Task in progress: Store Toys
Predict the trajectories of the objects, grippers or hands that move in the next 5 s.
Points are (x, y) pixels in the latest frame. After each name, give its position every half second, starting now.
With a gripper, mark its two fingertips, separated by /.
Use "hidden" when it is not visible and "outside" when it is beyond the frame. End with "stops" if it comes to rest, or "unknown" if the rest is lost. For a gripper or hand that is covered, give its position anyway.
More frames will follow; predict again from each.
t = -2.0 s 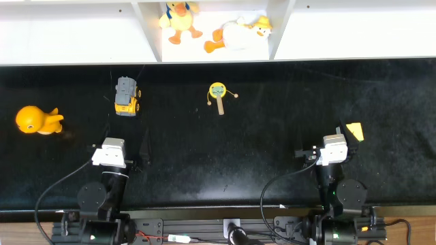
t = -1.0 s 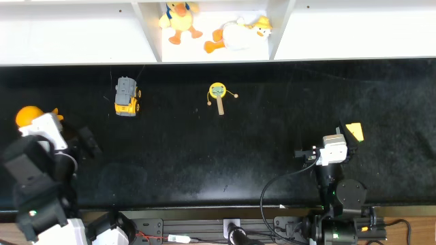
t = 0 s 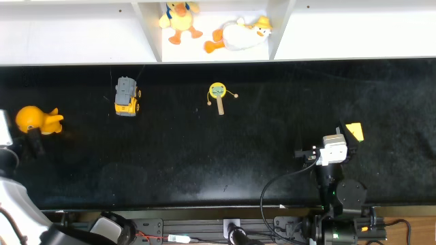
orange dinosaur toy: (39, 120) (37, 120) (40, 121) (22, 109) (20, 90) (25, 74) (31, 58) (31, 47) (35, 42) stops
robot's left gripper: outside/(39, 130) (10, 129)/(38, 124) (28, 126)/(32, 125) (6, 115)/(9, 114) (9, 72)/(12, 71) (21, 59)/(24, 58) (19, 57)/(22, 56) (20, 48)/(22, 48) (28, 44)/(30, 43) (27, 43)/(29, 42) (25, 40)/(29, 38)

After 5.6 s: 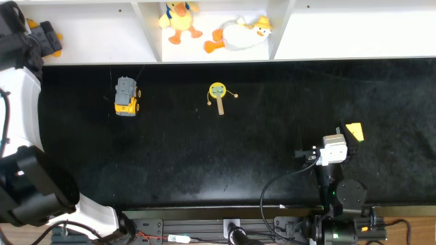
grey and yellow toy truck: (127, 97) (127, 97) (127, 97) (127, 97) hidden hidden hidden hidden (116, 47) (121, 38) (122, 39)
robot's left gripper: (9, 45)/(45, 33) (6, 52)/(45, 39) (27, 80)/(66, 67) (99, 109)/(132, 101) (112, 105)/(142, 98) (114, 100)/(130, 98) (109, 95)/(124, 92) (101, 75)/(117, 71) (106, 48)/(122, 44) (105, 43)/(133, 37) (92, 67)/(128, 60)

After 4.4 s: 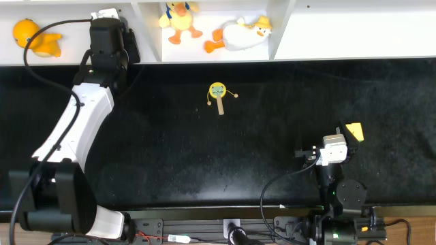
robot's left gripper: (109, 42)/(129, 38) (97, 59)/(132, 52) (86, 113)/(122, 104) (91, 128)/(128, 124) stops
robot's right gripper: (300, 126)/(339, 120) (300, 126)/(339, 120) (300, 126)/(339, 120) (300, 126)/(339, 120) (300, 126)/(339, 120) (300, 126)/(339, 120) (288, 130)/(323, 128) (243, 108)/(277, 113) (201, 107)/(232, 106) (208, 108)/(233, 105) (217, 107)/(238, 104)

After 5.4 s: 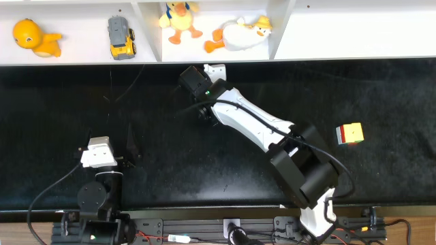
yellow rattle drum: hidden hidden hidden hidden hidden hidden (318, 63) (306, 46) (297, 35) stops
robot's right gripper: (213, 102)/(234, 99) (215, 105)/(231, 102) (216, 105)/(227, 103) (219, 105)/(222, 105) (239, 118)/(243, 118) (311, 123)/(314, 124) (319, 82)/(323, 82) (298, 54)/(302, 54) (298, 44)/(302, 44) (293, 52)/(311, 49) (295, 93)/(319, 89)

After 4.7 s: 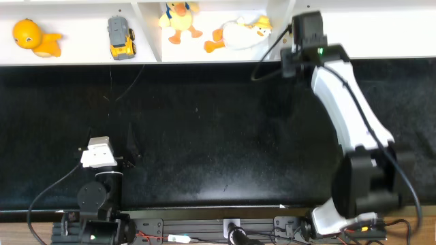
multicoloured puzzle cube: hidden hidden hidden hidden (350, 133) (350, 133) (350, 133) (350, 133) (346, 134) (343, 134) (355, 119)
robot's right gripper: (291, 61)/(311, 57) (309, 126)/(337, 127) (320, 135)/(356, 144) (322, 132)/(358, 141) (330, 131)/(368, 129) (351, 145)/(386, 143) (339, 138)/(372, 132) (333, 135)/(364, 132) (330, 135)/(357, 132) (334, 134)/(349, 132) (342, 129)/(358, 129)

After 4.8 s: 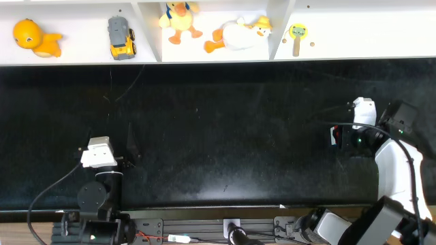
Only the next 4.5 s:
multicoloured puzzle cube: (344, 135) (367, 101) (376, 71) (366, 46) (364, 43) stops
robot's right gripper: (336, 135)/(351, 134) (361, 103)/(378, 103) (370, 68)/(388, 69) (359, 44)/(376, 45) (358, 40)/(376, 41) (348, 43)/(381, 46) (343, 79)/(379, 82) (311, 107)/(348, 110) (303, 122)/(340, 123) (305, 121)/(344, 122)

